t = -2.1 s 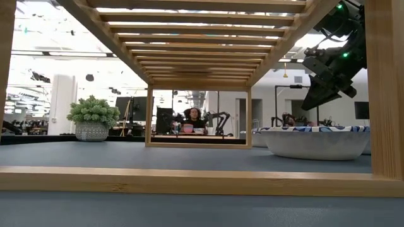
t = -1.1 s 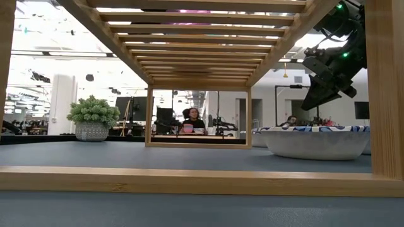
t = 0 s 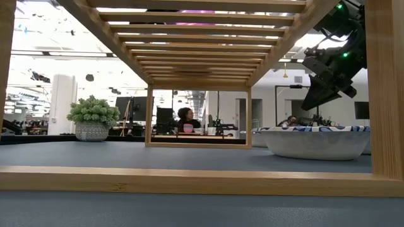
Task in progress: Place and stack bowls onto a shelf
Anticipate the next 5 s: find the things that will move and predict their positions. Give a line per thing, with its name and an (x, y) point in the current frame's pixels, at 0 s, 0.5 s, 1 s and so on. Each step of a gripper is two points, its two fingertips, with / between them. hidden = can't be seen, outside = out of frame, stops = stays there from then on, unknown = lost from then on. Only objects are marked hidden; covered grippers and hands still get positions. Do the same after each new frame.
pink and purple bowl: (193, 29) (195, 36) (196, 42) (197, 45) stops
blue-patterned white bowl: (268, 139) (268, 139) (268, 139) (268, 139) (268, 139) (268, 139) (269, 112) (270, 84) (235, 39) (211, 26) (205, 27)
robot's left gripper: (175, 35)/(175, 35) (178, 43)/(178, 43) (174, 45)/(176, 43) (172, 43)/(178, 36) (178, 28)/(182, 19) (180, 22)/(184, 14) (179, 26)/(183, 19) (192, 24)/(197, 17) (201, 19)/(207, 12) (208, 17)/(214, 9) (209, 16)/(214, 8)
robot's right gripper: (303, 114)/(306, 115) (304, 115)/(306, 116) (304, 115)/(306, 116) (299, 110)/(302, 111) (289, 110)/(291, 109) (288, 143)/(286, 134) (283, 140)/(283, 139) (272, 87)/(272, 87) (253, 41)/(253, 41) (239, 47)/(239, 47) (240, 43)/(240, 42)

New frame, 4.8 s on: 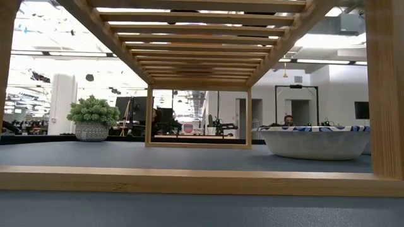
blue-patterned white bowl: (205, 26) (204, 29) (203, 29) (203, 29) (203, 29) (203, 29) (199, 38) stops
robot's left gripper: (209, 16)/(214, 8) (209, 16)/(214, 8) (208, 18)/(213, 9) (207, 18)/(213, 10) (209, 15)/(214, 7) (211, 13)/(213, 9) (212, 9)/(212, 9) (211, 2)/(211, 2) outside outside outside
robot's right gripper: (238, 44)/(238, 43) (241, 42)/(241, 42) (243, 42)/(243, 42) (243, 41)/(243, 40) (237, 34)/(238, 34) (237, 34)/(237, 33) (235, 29)/(238, 27) (257, 15)/(263, 12) (293, 18)/(300, 17) (283, 32)/(289, 31) (283, 37)/(288, 38)

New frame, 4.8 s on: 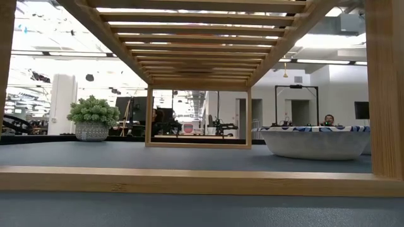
robot's left gripper: outside outside outside outside outside outside (127, 0)/outside outside outside stops
robot's right gripper: (279, 37)/(283, 36) (293, 40)/(299, 42) (294, 36)/(298, 39) (294, 35)/(298, 38) (294, 35)/(298, 38) (294, 35)/(298, 38) (294, 36)/(298, 40) (296, 64)/(299, 68) (306, 113)/(306, 118) (299, 134)/(296, 138) (315, 154)/(311, 156)

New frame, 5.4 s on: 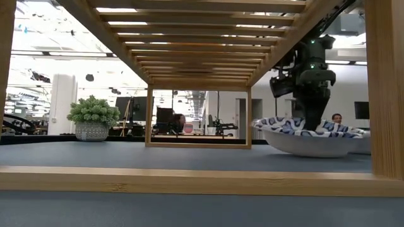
blue-patterned white bowl: (310, 137) (313, 125) (310, 113) (287, 74) hidden hidden hidden hidden hidden hidden hidden
robot's right gripper: (312, 142)/(312, 142) (324, 125)/(324, 125) (327, 111)/(327, 112) (314, 83)/(315, 84) (277, 13)/(277, 13) outside outside outside outside outside outside

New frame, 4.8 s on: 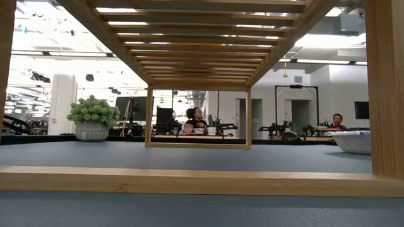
robot's right gripper: outside outside outside outside outside outside outside outside outside (296, 1)/(300, 13) (337, 94)/(346, 94)

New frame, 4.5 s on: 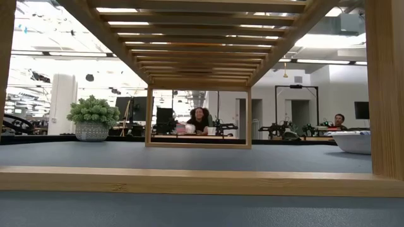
blue-patterned white bowl: (365, 142) (365, 142) (365, 142) (365, 142) (364, 142) (363, 142) (362, 142) (359, 136) (341, 100) hidden hidden
robot's right gripper: (296, 1)/(300, 13) (337, 94)/(346, 94) (359, 120)/(365, 120) (364, 125)/(366, 123) (367, 141)/(368, 135) (375, 146)/(373, 140) (380, 150)/(375, 142) (384, 148)/(384, 148) (338, 81)/(338, 80) outside outside

